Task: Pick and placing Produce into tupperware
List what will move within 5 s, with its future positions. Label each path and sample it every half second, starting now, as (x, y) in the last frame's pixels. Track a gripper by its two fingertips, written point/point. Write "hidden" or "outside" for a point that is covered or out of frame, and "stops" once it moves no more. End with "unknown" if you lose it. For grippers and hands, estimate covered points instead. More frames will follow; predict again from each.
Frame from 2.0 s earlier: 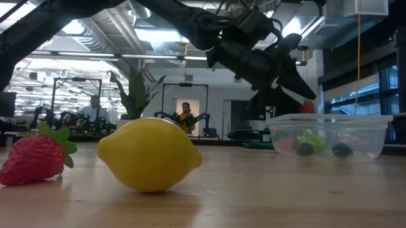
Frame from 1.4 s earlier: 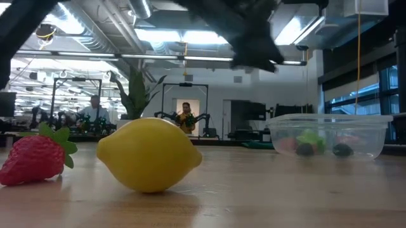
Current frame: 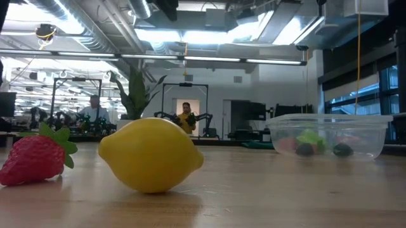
robot's left gripper: (175, 21)/(175, 9) (175, 24)/(174, 4) (174, 26)/outside (128, 13)/outside (122, 21)/outside (140, 49)/outside (139, 101)/(151, 52) (70, 126)/(71, 108) (24, 177)/(18, 184) (28, 177)/(28, 183) (30, 177)/(30, 183)

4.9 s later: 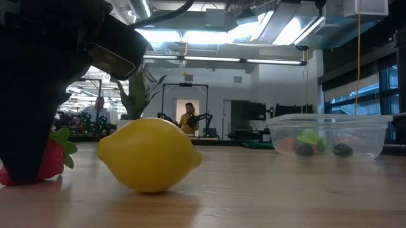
red toy strawberry: (37, 157) (37, 157) (37, 157) (37, 157) (37, 157) (37, 156) (74, 137) (212, 84) (272, 59) (290, 72) (296, 95)
robot's left gripper: (30, 177)/(30, 183) (30, 177)/(30, 183) (30, 177)/(30, 184) (30, 177)/(30, 184) (39, 176)/(43, 182) (42, 176)/(48, 181) (43, 176)/(48, 178) (209, 101)/(223, 91) (275, 66)/(283, 56) (288, 73)/(296, 64) (298, 112)/(308, 103)

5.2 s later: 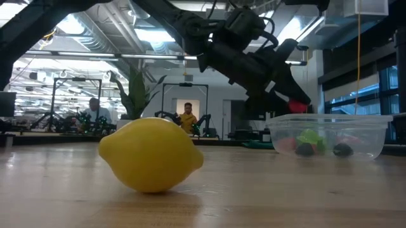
red toy strawberry: (298, 105) (299, 104) (294, 145) stops
robot's left gripper: (299, 112)/(308, 102) (300, 110)/(311, 99) (298, 101)/(313, 83) (233, 17)/outside (202, 2)/outside (157, 25)/outside (184, 23)/outside (147, 101)/(156, 68) (136, 173)/(148, 166) (152, 171)/(170, 165) (150, 171)/(169, 164)

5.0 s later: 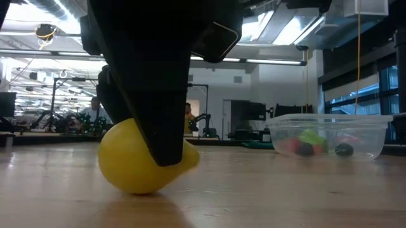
yellow toy lemon: (145, 155) (158, 155) (166, 151) (180, 154) (180, 154) (226, 124) (272, 94) (303, 92) (306, 111) (305, 114) (304, 121)
robot's left gripper: (150, 171)/(169, 164) (141, 173)/(154, 171) (168, 167)/(184, 168) (171, 188)/(185, 192) (178, 180)/(195, 181) (248, 103)/(268, 90) (291, 64)/(306, 53) (304, 100)/(319, 92) (305, 119)/(321, 113) stops
robot's right gripper: outside/(286, 8) outside/(286, 8) outside/(286, 8) outside/(287, 10) outside/(287, 10) outside/(287, 10) outside/(287, 10) (291, 2)/(290, 13) (296, 1)/(295, 12) outside outside/(325, 9)

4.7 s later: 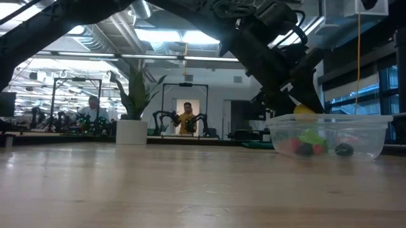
red toy strawberry: (294, 145) (291, 145) (287, 146) stops
yellow toy lemon: (305, 114) (303, 125) (301, 137) (300, 141) (298, 141) stops
red toy strawberry: (315, 148) (322, 150) (328, 151) stops
dark toy blackberry: (344, 150) (350, 150) (355, 150) stops
green toy vegetable: (313, 141) (319, 141) (325, 141) stops
robot's left gripper: (305, 118)/(321, 112) (304, 117)/(320, 112) (302, 118)/(319, 113) (292, 104)/(309, 97) outside outside outside (112, 18)/(120, 7) (103, 35)/(105, 23) (103, 53)/(107, 43) (108, 70)/(112, 62)
robot's right gripper: outside (329, 5)/(325, 17) (329, 19)/(325, 30) (327, 20)/(322, 31) (326, 22)/(322, 33) (318, 50)/(323, 55) (308, 61)/(313, 66) (309, 66)/(314, 70) (310, 67)/(316, 71) (311, 68)/(317, 72) (310, 70)/(316, 74)

